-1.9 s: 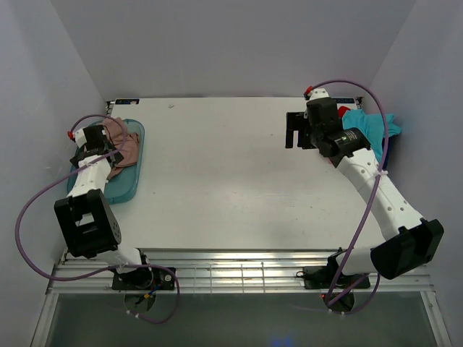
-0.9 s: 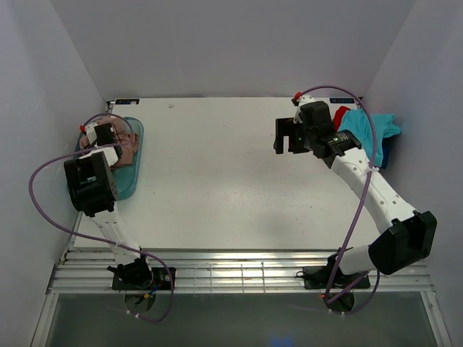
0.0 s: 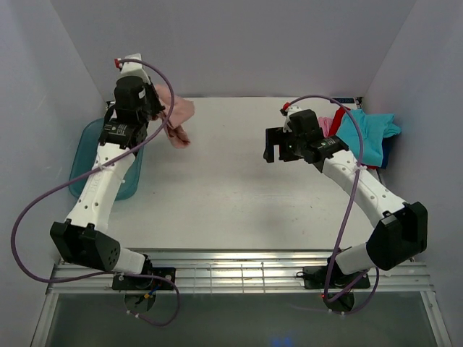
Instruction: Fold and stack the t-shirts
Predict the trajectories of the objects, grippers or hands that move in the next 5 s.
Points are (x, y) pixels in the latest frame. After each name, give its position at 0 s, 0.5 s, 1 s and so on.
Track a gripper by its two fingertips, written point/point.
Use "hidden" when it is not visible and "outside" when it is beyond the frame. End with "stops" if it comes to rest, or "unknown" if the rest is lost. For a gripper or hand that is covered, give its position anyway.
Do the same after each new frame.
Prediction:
dusty pink printed t-shirt: (171, 116) (216, 179) (216, 179) (216, 179) (216, 178) (217, 177) (215, 171) (223, 176) (238, 189) (242, 192) (242, 192)
robot's left gripper: (157, 96)/(157, 96) (195, 186)/(210, 186) (151, 167)/(169, 159) (148, 180)/(166, 170) (147, 182)/(164, 172) (146, 188)/(163, 178) (137, 190)/(154, 178) (140, 189)/(156, 176) (161, 185)/(178, 178) (160, 199)/(178, 194) (153, 198)/(169, 192)
robot's right gripper: (265, 156)/(287, 153) (255, 166)/(276, 162) (198, 182)/(212, 171) (185, 204)/(194, 192) (178, 202)/(187, 189) (185, 191)/(185, 191) (189, 158)/(189, 158) (278, 111)/(279, 111) (285, 183)/(302, 179) (246, 221)/(256, 214) (240, 230)/(248, 224)

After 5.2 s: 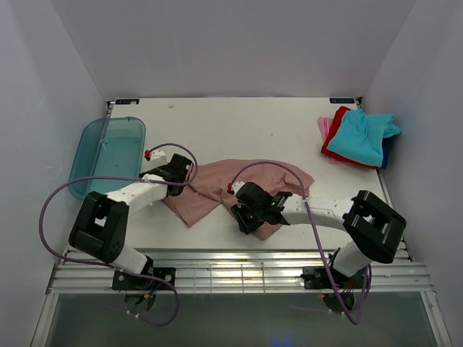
dusty pink printed t-shirt: (242, 192) (242, 192) (242, 191) (238, 176) (236, 153) (240, 153) (245, 160) (247, 162) (246, 204) (249, 224) (251, 223)
robot's left gripper: (148, 194)/(164, 187) (151, 194)/(161, 189) (157, 192)/(157, 192) (161, 150)/(161, 150) (145, 114)/(145, 114) (142, 128)/(142, 128) (157, 138)/(157, 138) (149, 120)/(149, 120) (153, 138)/(153, 138) (161, 156)/(180, 150) (161, 162)/(179, 158)
robot's right gripper: (241, 229)/(246, 225) (241, 229)/(246, 225) (243, 221)/(245, 220) (247, 196)/(247, 196) (302, 113)/(302, 113) (356, 101)/(356, 101) (323, 111)/(323, 111) (344, 120)/(344, 120) (342, 115)/(342, 115) (294, 141)/(317, 135) (287, 160)/(308, 154)

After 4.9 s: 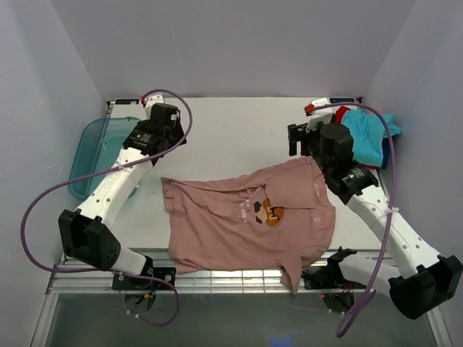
robot's left gripper: (159, 144)/(178, 138) (159, 185)/(177, 182) (156, 183)/(173, 180) (150, 184)/(165, 177) (161, 183)/(174, 177) (160, 180)/(171, 176) (159, 177)/(170, 172) (159, 177)/(169, 173) (159, 176)/(168, 172) (160, 175)/(168, 171) (159, 180)/(166, 177)
robot's right gripper: (290, 135)/(314, 129) (289, 184)/(309, 179) (295, 189)/(316, 186) (297, 190)/(318, 187) (298, 190)/(319, 187) (303, 197)/(316, 196) (303, 200)/(311, 199) (305, 201)/(311, 200) (309, 199)/(311, 199) (312, 188)/(314, 188) (312, 189)/(314, 189)

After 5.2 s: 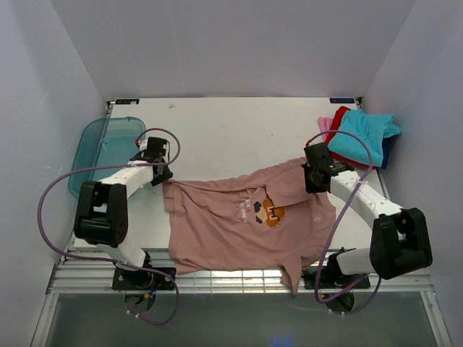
dusty pink printed t-shirt: (251, 223) (251, 223) (250, 195) (254, 179) (265, 156) (282, 152) (276, 204) (253, 208) (256, 190) (256, 191) (256, 195)
robot's left gripper: (159, 181)/(166, 178) (162, 174)/(162, 174) (159, 132)/(159, 132) (150, 109)/(150, 109) (144, 100)/(144, 100) (110, 83)/(110, 83) (113, 98)/(113, 98) (169, 141)/(169, 141) (171, 145)/(171, 145) (168, 145)/(168, 145) (164, 156)/(164, 156)
robot's right gripper: (312, 189)/(314, 189) (316, 182)/(316, 182) (325, 122)/(325, 122) (338, 78)/(338, 78) (358, 68)/(358, 68) outside outside (312, 102)/(312, 102) (299, 111)/(299, 111) (305, 124)/(305, 124) (318, 131)/(318, 131)

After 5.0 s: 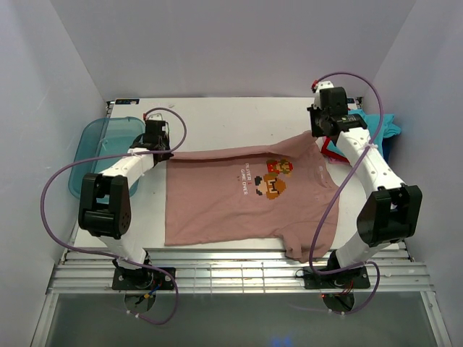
dusty pink printed t-shirt: (256, 194) (256, 198) (256, 200) (256, 200) (256, 200) (256, 200) (256, 199) (257, 199) (255, 189) (251, 175) (250, 170)
robot's left gripper: (164, 155)/(164, 155) (163, 166)/(163, 166) (151, 165)/(159, 163) (163, 152)/(164, 152) (166, 153)/(166, 153) (166, 153)/(166, 153) (166, 154)/(166, 154) (167, 162)/(167, 162) (169, 152)/(169, 152) (171, 129)/(171, 129) (160, 101)/(176, 96)
robot's right gripper: (317, 129)/(317, 129) (322, 162)/(322, 162) (316, 165)/(331, 163) (301, 145)/(313, 143) (308, 141)/(316, 140) (303, 144)/(311, 143) (313, 150)/(313, 150) (318, 147)/(318, 147) (317, 144)/(318, 144) (309, 126)/(314, 126) (313, 85)/(332, 85)

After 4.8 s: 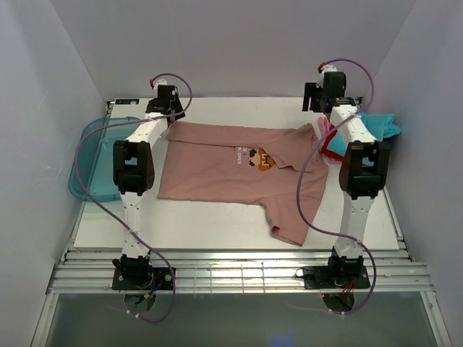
robot's left gripper: (165, 118)/(179, 114) (152, 133)/(168, 127) (148, 191)/(164, 185) (151, 199)/(166, 193) (155, 197)/(168, 192) (154, 200)/(167, 195) (154, 201)/(166, 196) (154, 201)/(165, 197) (157, 199)/(162, 197) (160, 195)/(160, 195) (164, 170)/(164, 170)
robot's right gripper: (305, 105)/(322, 105) (295, 119)/(314, 117) (278, 190)/(297, 188) (278, 220)/(297, 219) (284, 228)/(304, 229) (291, 240)/(311, 240) (290, 241)/(309, 242) (293, 238)/(297, 239) (297, 238)/(300, 238) (298, 224)/(302, 224) (300, 182)/(303, 182)

